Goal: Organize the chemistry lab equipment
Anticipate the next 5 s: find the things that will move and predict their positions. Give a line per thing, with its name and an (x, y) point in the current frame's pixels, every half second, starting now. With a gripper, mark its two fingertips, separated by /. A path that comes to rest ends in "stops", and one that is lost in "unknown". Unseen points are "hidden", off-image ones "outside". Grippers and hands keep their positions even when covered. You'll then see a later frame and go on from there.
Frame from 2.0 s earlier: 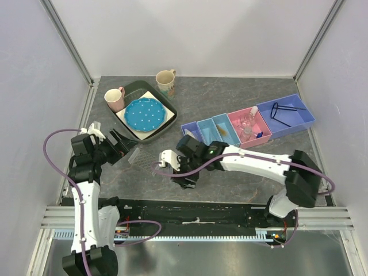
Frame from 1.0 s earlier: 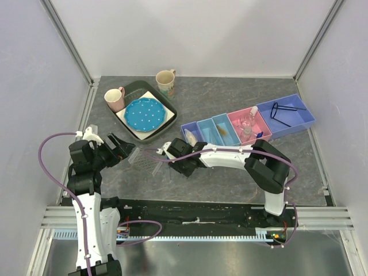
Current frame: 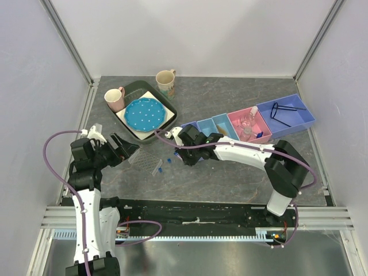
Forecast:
blue-capped test tube: (181, 158) (172, 166) (171, 169) (171, 170) (171, 170) hidden hidden hidden hidden hidden hidden
robot's left gripper: (127, 153)/(138, 146) (156, 165)/(162, 158) (167, 163)/(170, 159) (168, 162)/(169, 162) (161, 159)/(162, 158) (138, 148)/(140, 147) (133, 144)/(134, 143) (135, 143)/(136, 143) (135, 145)/(137, 145) (135, 148)/(140, 146) (124, 146)/(142, 140)
robot's right gripper: (185, 162)/(186, 161) (177, 171)/(178, 170) (176, 173)/(176, 172) (176, 173)/(176, 172) (180, 175)/(182, 164) (193, 165)/(194, 150) (194, 167)/(194, 151) (194, 167)/(195, 151) (195, 166)/(195, 151) (195, 166)/(195, 151) (188, 174)/(188, 160)

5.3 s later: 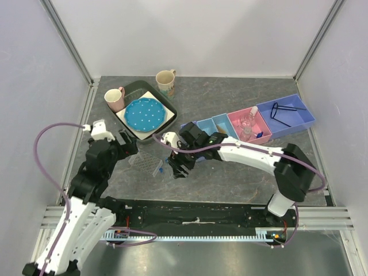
blue-capped test tube: (168, 167) (168, 167) (168, 167) (168, 167) (168, 162) (167, 160) (167, 165) (168, 170) (169, 170) hidden hidden
robot's left gripper: (115, 144)/(135, 138) (108, 150)/(127, 145) (106, 151)/(125, 145) (106, 151)/(125, 145) (113, 150)/(131, 146) (148, 158)/(155, 152) (159, 160)/(161, 155) (162, 162)/(163, 159) (164, 165)/(164, 164) (154, 162)/(154, 162) (131, 156)/(131, 156)
robot's right gripper: (174, 176)/(179, 164) (168, 168)/(178, 160) (169, 170)/(178, 163) (172, 166)/(177, 162) (175, 165)/(176, 164) (167, 162)/(168, 161) (165, 168)/(166, 167) (165, 168)/(166, 167) (166, 168)/(166, 167) (167, 176)/(171, 163) (173, 179)/(173, 164)

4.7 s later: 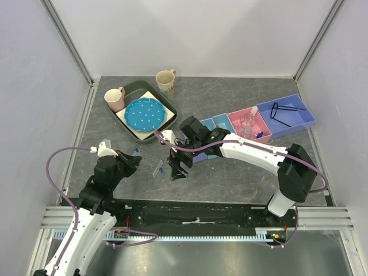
robot's left gripper: (140, 158)/(140, 158) (128, 155)/(128, 155) (129, 153)/(129, 153) (131, 153)/(131, 153) (131, 153)/(133, 152) (131, 156)/(135, 154) (124, 152)/(136, 145) (123, 156)/(136, 150) (118, 159)/(131, 152) (126, 162)/(137, 155) (149, 167)/(155, 160)
robot's right gripper: (171, 178)/(173, 164) (173, 179)/(173, 164) (173, 180)/(174, 165) (173, 179)/(174, 165) (173, 179)/(174, 164) (173, 179)/(174, 164) (170, 181)/(171, 167) (163, 184)/(171, 173) (165, 180)/(171, 173) (169, 175)/(170, 174) (175, 167)/(176, 167)

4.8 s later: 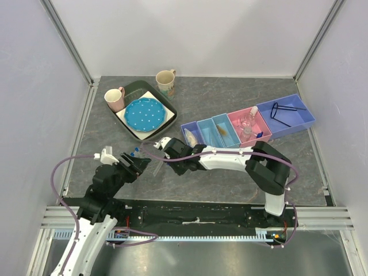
robot's left gripper: (142, 166)/(149, 159) (156, 165)/(161, 159) (161, 165)/(163, 162) (163, 166)/(164, 165) (155, 162)/(156, 161) (135, 155)/(136, 154) (127, 153)/(129, 152) stops
robot's right gripper: (176, 170)/(177, 169) (171, 168)/(172, 167) (169, 172)/(170, 171) (169, 173)/(170, 172) (170, 175)/(175, 161) (174, 169)/(178, 153) (174, 170)/(177, 154) (174, 170)/(177, 154) (174, 169)/(178, 154) (175, 167)/(179, 152) (175, 165)/(179, 150)

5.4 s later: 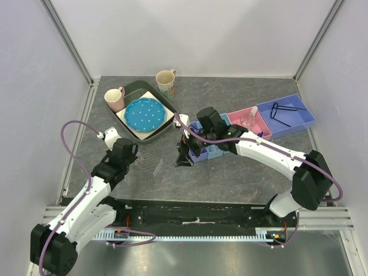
robot's left gripper: (127, 153)/(129, 152) (129, 152)/(130, 151) (130, 152)/(131, 152) (128, 154)/(130, 153) (138, 148)/(140, 148) (140, 143)/(142, 143) (140, 148)/(142, 147) (140, 151)/(143, 150) (136, 147)/(149, 143) (133, 126)/(152, 125) (126, 126)/(146, 126)
robot's right gripper: (175, 164)/(179, 149) (176, 163)/(180, 148) (177, 161)/(182, 146) (178, 160)/(182, 146) (179, 161)/(183, 146) (180, 159)/(185, 144) (180, 158)/(185, 143) (180, 158)/(185, 143) (185, 155)/(191, 140) (224, 100)/(242, 85) (244, 86)/(266, 78)

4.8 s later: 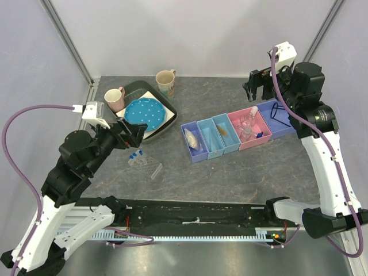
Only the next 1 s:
robot's left gripper: (127, 123)/(146, 124) (124, 128)/(143, 129) (122, 131)/(141, 132)
robot's right gripper: (244, 83)/(266, 75) (244, 88)/(266, 82) (245, 89)/(267, 83)

